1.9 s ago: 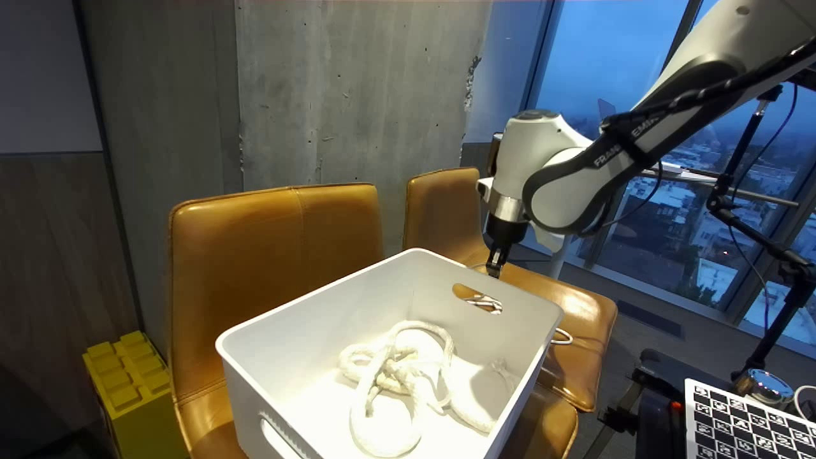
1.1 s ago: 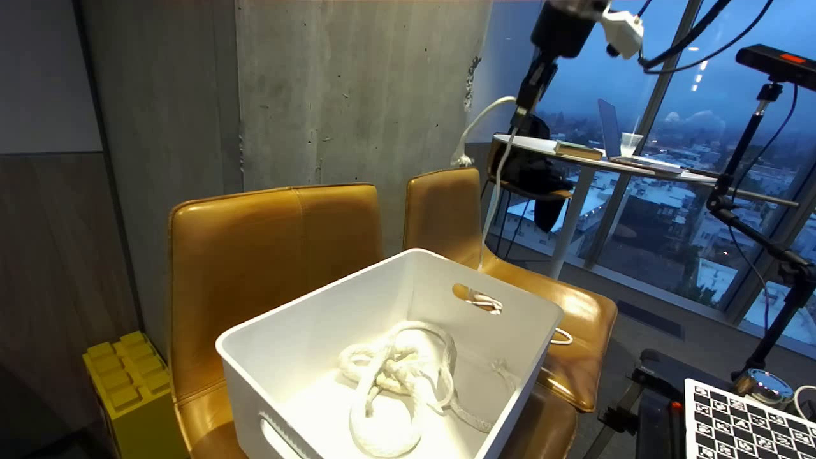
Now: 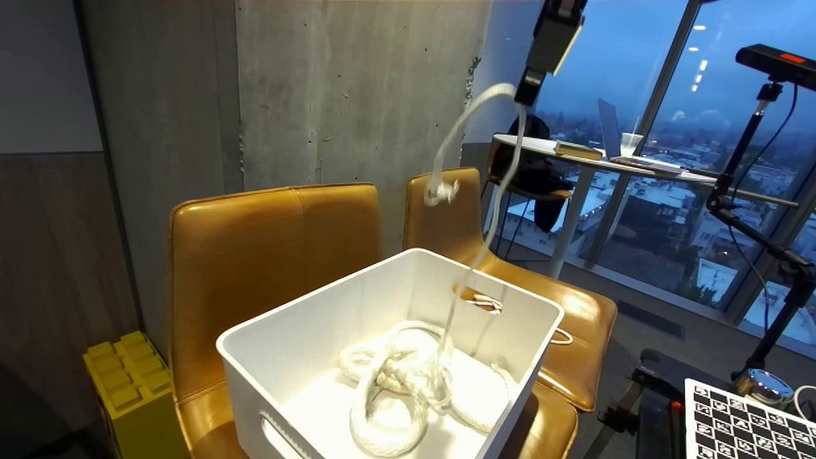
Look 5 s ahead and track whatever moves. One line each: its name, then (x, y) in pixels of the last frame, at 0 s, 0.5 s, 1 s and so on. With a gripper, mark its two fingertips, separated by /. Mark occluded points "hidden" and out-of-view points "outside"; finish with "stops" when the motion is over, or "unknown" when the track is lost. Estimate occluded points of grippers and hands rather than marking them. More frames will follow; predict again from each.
short white frayed rope: (482, 198) (464, 377) stops
long thin white cord: (510, 319) (510, 319) (510, 319) (510, 319) (510, 319) (510, 319) (510, 319) (510, 319) (509, 317) (500, 307) (489, 276)
gripper: (525, 96)/(524, 101) (546, 153)/(542, 175) (564, 185)/(553, 205) (556, 223)/(539, 236) (544, 267)/(525, 281) (532, 286)/(513, 301) (518, 291)/(498, 306) (511, 306)/(493, 320) (512, 308)/(505, 313) (509, 304)/(509, 304) (488, 246)/(488, 246)

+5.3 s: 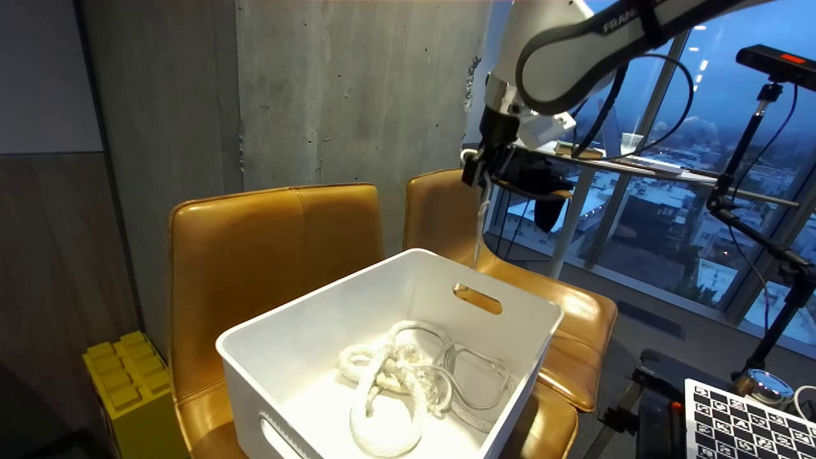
long thin white cord: (481, 233) (473, 170) (453, 294) (441, 367) stops
gripper: (480, 189)/(480, 189) (473, 96)/(473, 96) outside outside (521, 116)/(506, 126) (543, 177)/(514, 187) (526, 234)/(492, 238) (500, 273)/(463, 276) (484, 274)/(448, 276) (484, 282)/(447, 285) (476, 296)/(453, 299)

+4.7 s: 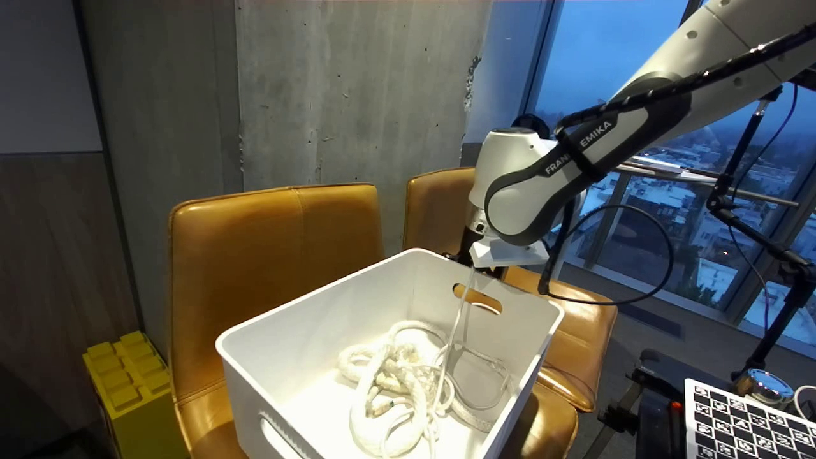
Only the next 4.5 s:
long thin white cord: (441, 367) (440, 367) (446, 365) (456, 341) (467, 282) (466, 220) (450, 239) (433, 287) (416, 352) (399, 389)
gripper: (484, 291)/(450, 294) (471, 297)/(458, 299) (479, 296)/(478, 297) (497, 252)/(496, 252) (486, 133)/(485, 133) outside outside (483, 61)/(481, 61) (488, 97)/(466, 98) (513, 110)/(471, 114)

